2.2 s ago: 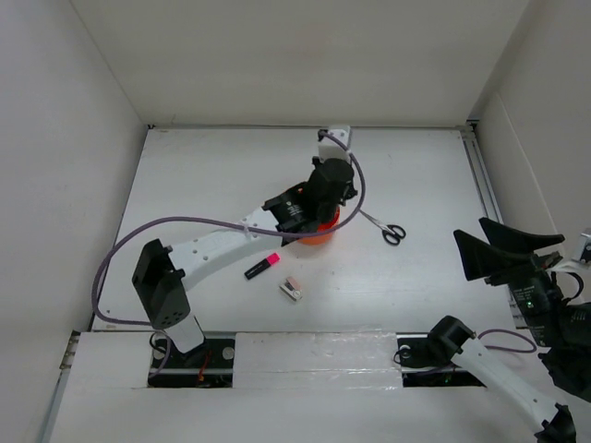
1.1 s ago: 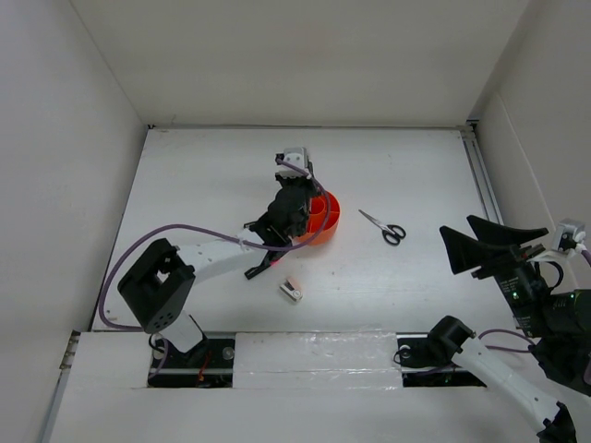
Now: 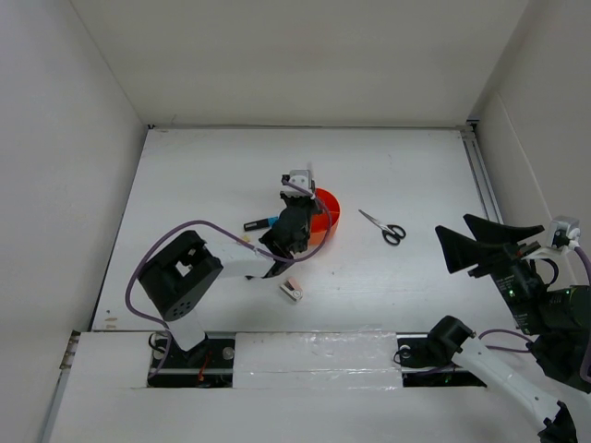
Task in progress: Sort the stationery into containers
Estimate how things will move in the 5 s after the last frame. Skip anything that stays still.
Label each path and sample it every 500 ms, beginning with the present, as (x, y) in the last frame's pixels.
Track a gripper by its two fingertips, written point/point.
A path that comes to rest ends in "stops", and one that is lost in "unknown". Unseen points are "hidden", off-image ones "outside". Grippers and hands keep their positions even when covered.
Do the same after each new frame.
clear pen: (311, 186) (311, 190) (317, 197) stops
robot's left gripper: (310, 180)/(311, 180) (308, 185)/(311, 185) (309, 186)/(327, 188) (251, 184)/(285, 170) (219, 230)/(250, 212) (201, 231)/(227, 209) (218, 250)/(245, 233) (230, 238)/(252, 225) (232, 242)/(249, 232) (238, 241)/(245, 238) (237, 241)/(243, 238)
robot's right gripper: (439, 224)/(465, 213) (436, 223)/(463, 212) (434, 223)/(461, 212) (422, 218)/(449, 209) (384, 226)/(410, 219) (381, 227)/(407, 219) (375, 233)/(398, 221) (374, 236)/(396, 222) (379, 238)/(401, 222) (383, 238)/(404, 222) (385, 238)/(407, 222)

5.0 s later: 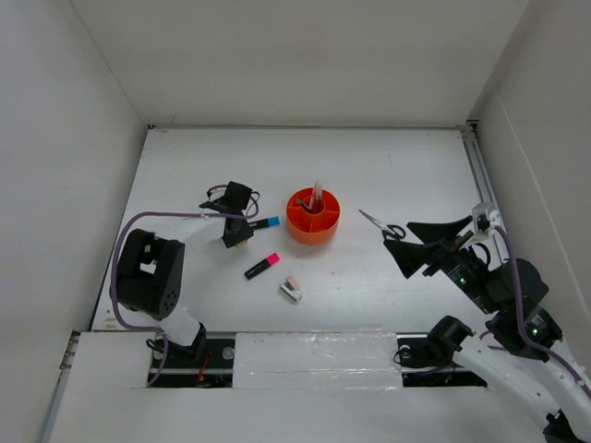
robot's left gripper: (237, 241)/(244, 238) (248, 195)/(254, 192) (276, 175)/(281, 173) (288, 184)/(293, 181) (283, 187)/(289, 184) (291, 187)/(297, 183) (297, 190)/(303, 187) (296, 192)/(303, 188) (297, 194)/(303, 191) stops
robot's right gripper: (385, 238)/(407, 222) (389, 236)/(411, 221) (389, 235)/(411, 221) (390, 235)/(413, 221) (391, 236)/(413, 222) (395, 236)/(417, 223) (399, 237)/(422, 224) stops

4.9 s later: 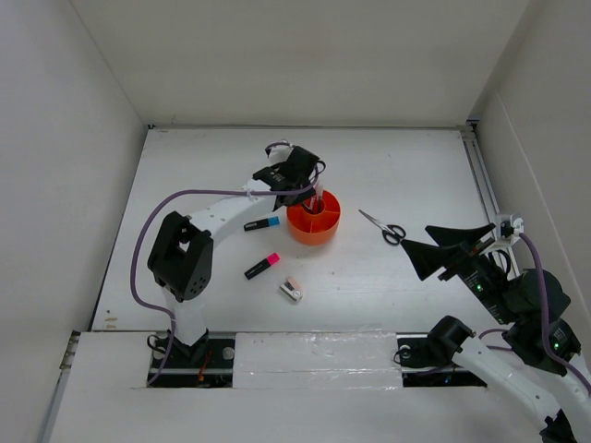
robot's left gripper: (300, 196)/(307, 193) (297, 199)/(308, 194) (293, 196)/(307, 189) (252, 182)/(281, 166) (228, 194)/(262, 195) (242, 203)/(271, 216) (239, 208)/(265, 222) (246, 212)/(270, 226) (250, 216)/(268, 227) (256, 215)/(268, 223) (258, 215)/(262, 218)
robot's right gripper: (403, 238)/(426, 225) (403, 238)/(426, 225) (403, 238)/(426, 225) (403, 236)/(427, 225) (402, 239)/(426, 225) (404, 247)/(424, 229) (412, 254)/(430, 233) (411, 256)/(430, 234) (411, 256)/(430, 234) (412, 257)/(430, 235) (416, 258)/(434, 236)

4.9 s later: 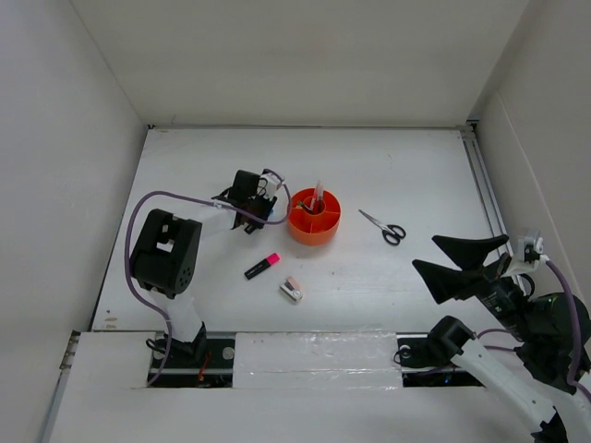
blue-capped highlighter: (260, 221) (256, 206) (243, 174) (261, 180) (279, 191) (294, 208) (297, 212) (294, 212) (293, 212) (297, 212) (298, 212)
robot's left gripper: (259, 216)/(264, 219) (253, 204)/(258, 205) (242, 169)/(248, 168) (265, 179)/(270, 179) (275, 182)/(280, 183) (290, 202)/(295, 203) (293, 206)/(298, 207) (290, 211)/(294, 211) (290, 205)/(294, 206) (295, 206)/(300, 206) (296, 206)/(300, 206)
robot's right gripper: (415, 258)/(433, 235) (416, 259)/(434, 236) (415, 258)/(433, 236) (410, 253)/(430, 233) (407, 248)/(428, 231) (405, 248)/(426, 231) (406, 248)/(427, 230) (401, 247)/(423, 230) (399, 246)/(421, 229) stops

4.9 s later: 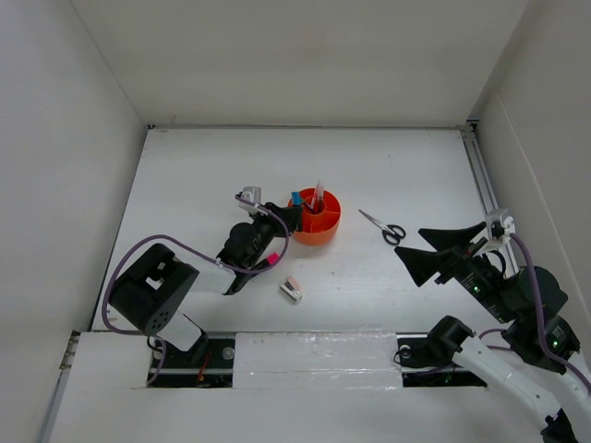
blue-capped highlighter: (298, 212) (299, 208) (298, 208) (297, 209) (298, 213) (300, 220) (302, 225) stops
robot's left gripper: (296, 206)/(300, 206) (297, 202)/(301, 202) (296, 204)/(300, 203) (295, 202)/(299, 202) (295, 205)/(299, 205) (292, 206)/(305, 205) (276, 204)/(299, 202) (206, 196)/(213, 194) (236, 198)/(271, 186) (245, 224)/(278, 237) (261, 244)/(287, 264)
robot's right gripper: (396, 245)/(418, 229) (395, 245)/(417, 229) (392, 244)/(415, 228) (391, 244)/(413, 227) (391, 244)/(413, 227) (391, 244)/(413, 227) (390, 244)/(413, 227) (390, 239)/(414, 224) (385, 242)/(406, 224) (395, 253)/(413, 229) (388, 260)/(404, 234)

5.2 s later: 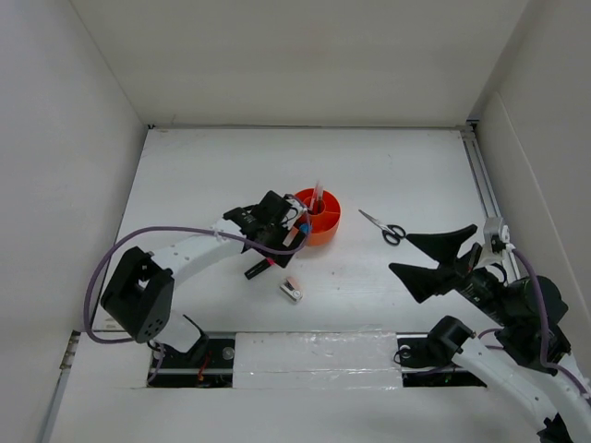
pink-capped highlighter: (261, 266) (261, 266) (261, 266) (261, 266) (261, 266) (263, 267) (264, 264) (262, 247) (257, 208) (269, 189) (276, 180)
robot's left gripper: (259, 242)/(285, 260) (257, 250)/(282, 269) (260, 255)/(282, 270) (265, 258)/(277, 266) (265, 259)/(275, 266) (266, 262)/(273, 266) (266, 262)/(271, 266) (266, 250)/(272, 253) (257, 199)/(265, 201) (261, 175)/(267, 174) (273, 173)/(279, 173)
robot's right gripper: (390, 262)/(406, 235) (394, 264)/(409, 236) (397, 266)/(412, 238) (398, 266)/(413, 238) (399, 267)/(414, 238) (401, 267)/(416, 238) (401, 266)/(416, 237) (401, 266)/(417, 237) (396, 262)/(412, 235) (402, 257)/(419, 231) (402, 256)/(420, 231)

